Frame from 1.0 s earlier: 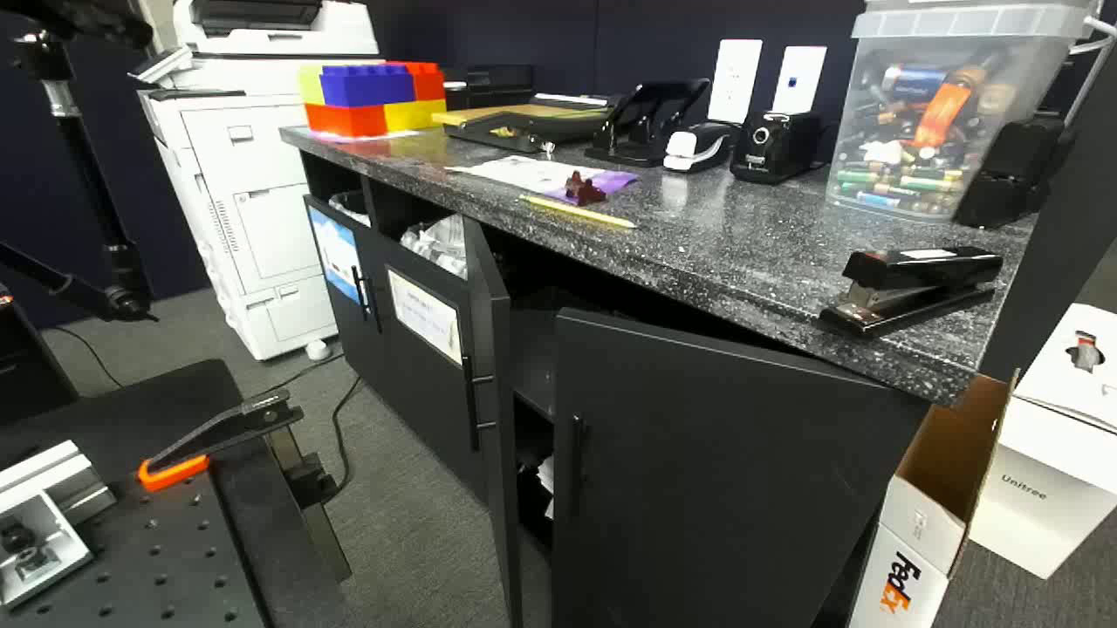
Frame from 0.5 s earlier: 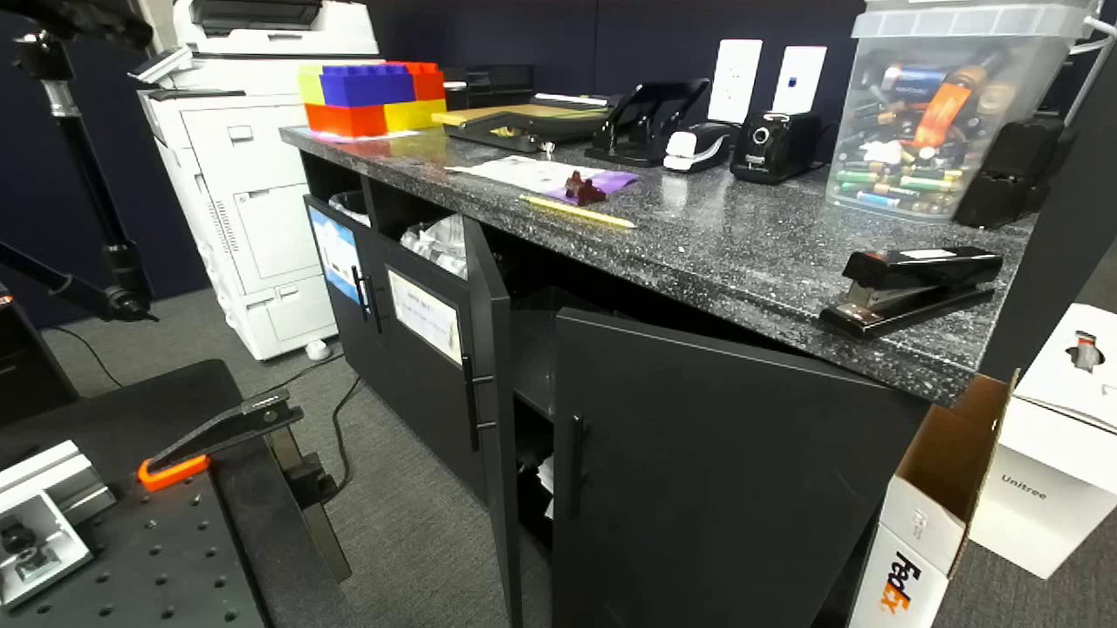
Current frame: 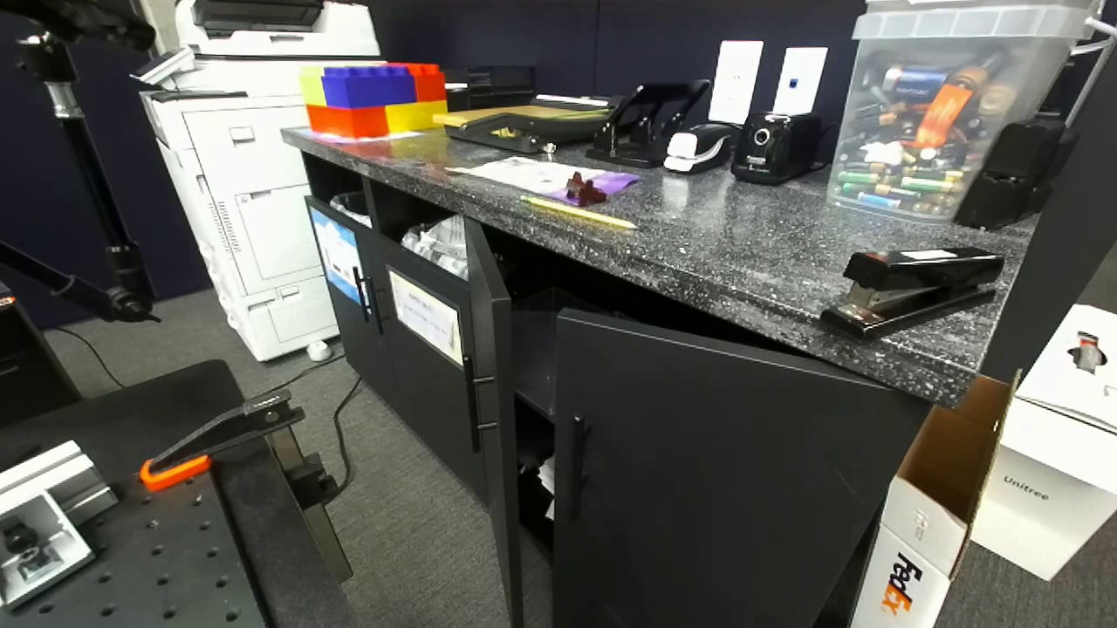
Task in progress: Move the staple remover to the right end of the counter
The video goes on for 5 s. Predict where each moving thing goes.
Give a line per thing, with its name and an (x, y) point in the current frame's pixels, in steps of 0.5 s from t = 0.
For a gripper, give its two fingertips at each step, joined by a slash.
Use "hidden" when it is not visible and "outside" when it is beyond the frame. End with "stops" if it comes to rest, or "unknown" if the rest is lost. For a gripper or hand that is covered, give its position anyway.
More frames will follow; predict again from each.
dark red staple remover: (583, 188) (583, 188) (583, 188) (583, 188) (583, 188) (583, 188) (583, 188) (656, 159) (777, 110) (832, 121) (813, 201)
gripper: outside (559, 53)/(506, 53) (593, 134)/(548, 118) (601, 161)/(561, 141) (590, 191)/(553, 170) (580, 200)/(544, 180) (589, 203)/(567, 196) (608, 184)/(593, 183) (747, 92)/(725, 95) (847, 162)/(817, 162) (798, 247)/(773, 243)

